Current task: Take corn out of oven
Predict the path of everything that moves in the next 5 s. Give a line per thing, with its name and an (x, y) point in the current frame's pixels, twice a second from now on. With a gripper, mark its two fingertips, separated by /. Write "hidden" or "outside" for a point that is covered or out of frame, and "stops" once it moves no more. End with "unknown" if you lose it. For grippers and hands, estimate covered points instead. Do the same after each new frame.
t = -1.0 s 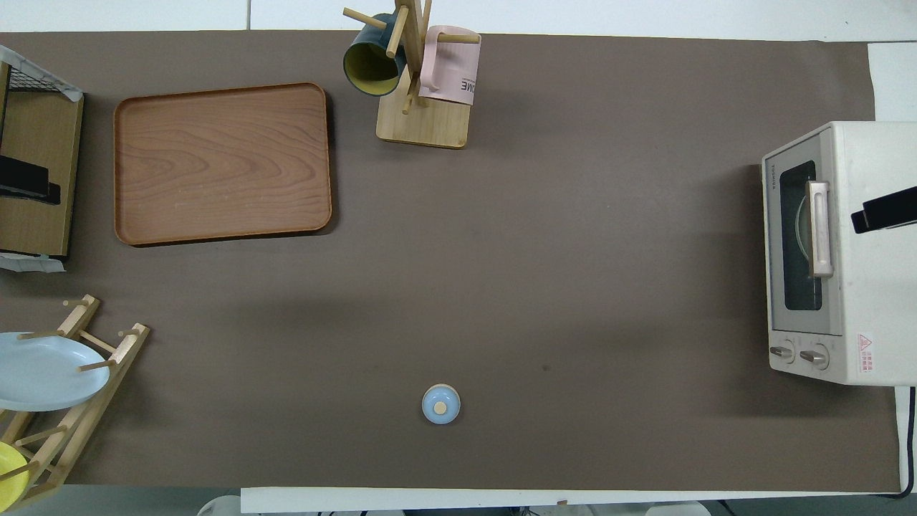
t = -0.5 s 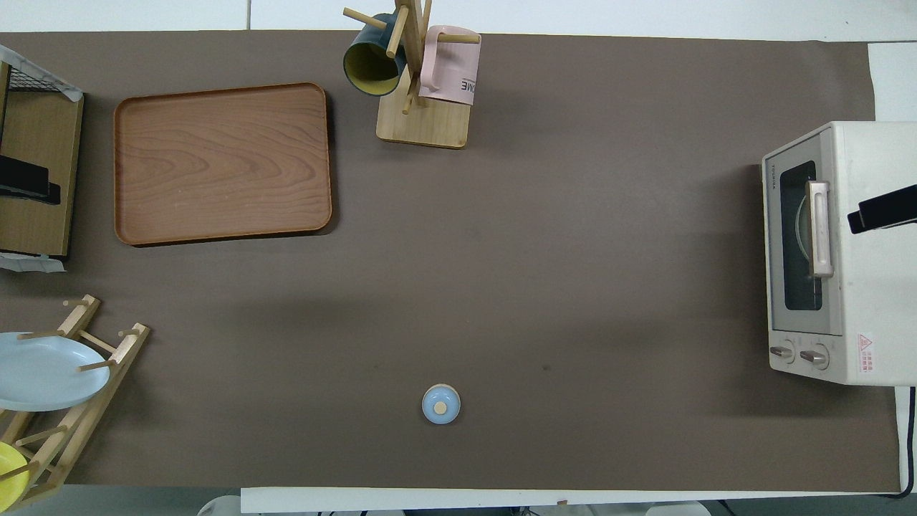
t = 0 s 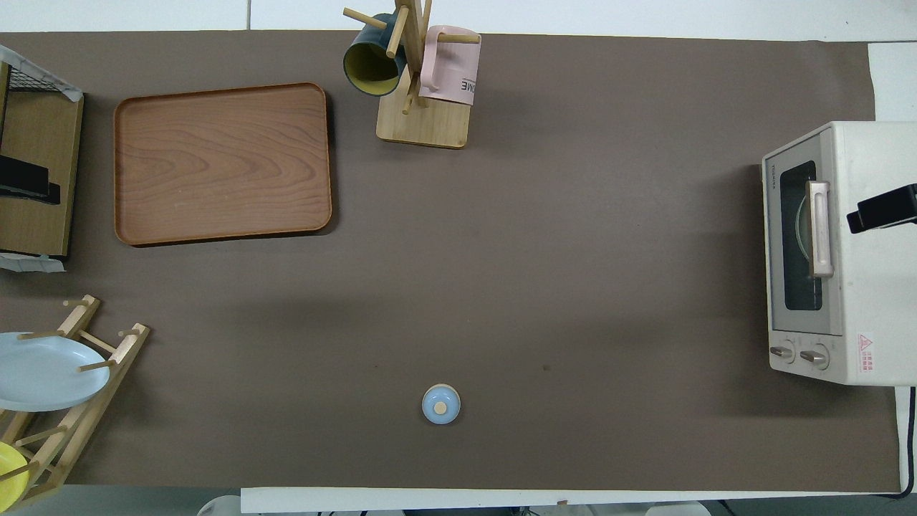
oven door with glass window: (802, 234) (802, 234) (802, 234) (776, 234) (734, 240) (724, 244) stops
pale green plate: hidden hidden hidden hidden (802, 236) (802, 236) (802, 236) hidden hidden hidden (451, 251)
yellow corn cob: hidden hidden hidden hidden (811, 236) (800, 236) (800, 236) hidden hidden (689, 205) (483, 249)
robot's right gripper: outside/(856, 224) (854, 212)/(848, 213) (829, 221)/(828, 221) (771, 220)/(770, 220) (683, 216)/(682, 216) (662, 205)/(650, 205) (736, 216)/(703, 213) (751, 227)/(722, 225) (737, 226)/(734, 226) (597, 216)/(595, 216) (403, 241)/(402, 241)

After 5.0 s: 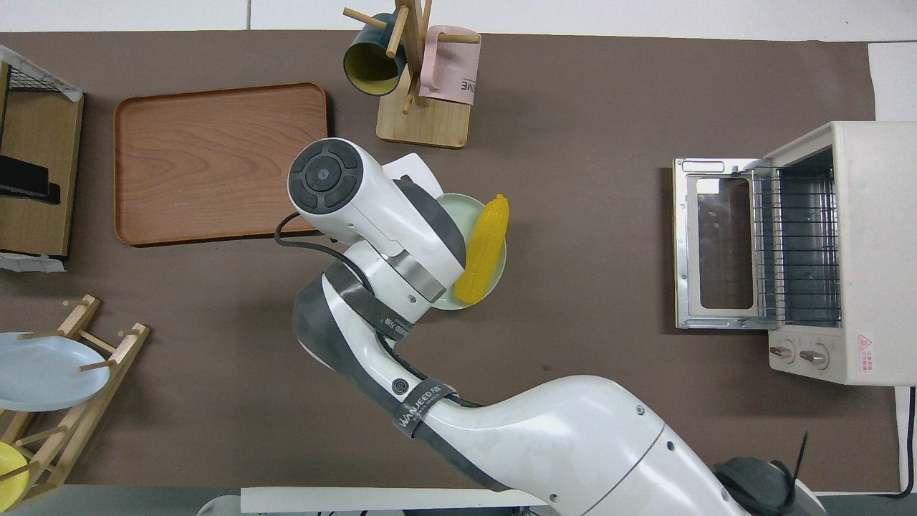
oven door with glass window: (724, 244) (724, 244) (724, 244) (724, 244) (724, 244) (725, 243) (745, 239) (794, 234) (802, 234) stops
pale green plate: (451, 251) (430, 251) hidden (430, 251) stops
yellow corn cob: (483, 249) (461, 249) hidden (421, 245) (421, 245) (416, 244) (345, 221) (213, 175) (219, 165) (207, 166) (211, 166)
robot's left gripper: (47, 194)/outside (49, 200)/outside (143, 233)/(73, 242) (397, 248)/(343, 250) (442, 226)/(391, 227) (437, 233)/(408, 236) (347, 200)/(321, 206) (219, 160)/(192, 163) (232, 151)/(182, 153) (107, 186)/(34, 195) unknown
robot's right gripper: (403, 241)/(402, 241) (381, 236)/(363, 230) (479, 183)/(464, 180) (648, 223)/(647, 223) (659, 234)/(658, 234) (669, 232)/(669, 232) (699, 223)/(698, 223) (812, 212)/(804, 214) (851, 196)/(787, 201) outside/(834, 212) unknown

